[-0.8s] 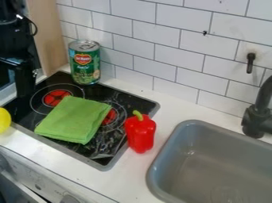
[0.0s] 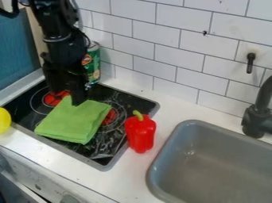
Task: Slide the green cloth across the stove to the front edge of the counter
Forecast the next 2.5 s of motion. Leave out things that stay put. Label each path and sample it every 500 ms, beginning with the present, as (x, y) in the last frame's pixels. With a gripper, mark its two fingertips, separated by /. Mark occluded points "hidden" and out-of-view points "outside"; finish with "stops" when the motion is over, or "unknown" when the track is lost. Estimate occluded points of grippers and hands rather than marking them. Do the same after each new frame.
green cloth: (73, 120) (73, 120) (73, 123) (75, 134) (70, 152) (72, 154)
black robot gripper: (55, 93)/(78, 105) (61, 107)/(84, 117) (61, 121)/(85, 127) (64, 135)/(90, 142) (57, 153)/(84, 162) (59, 145)/(85, 153)

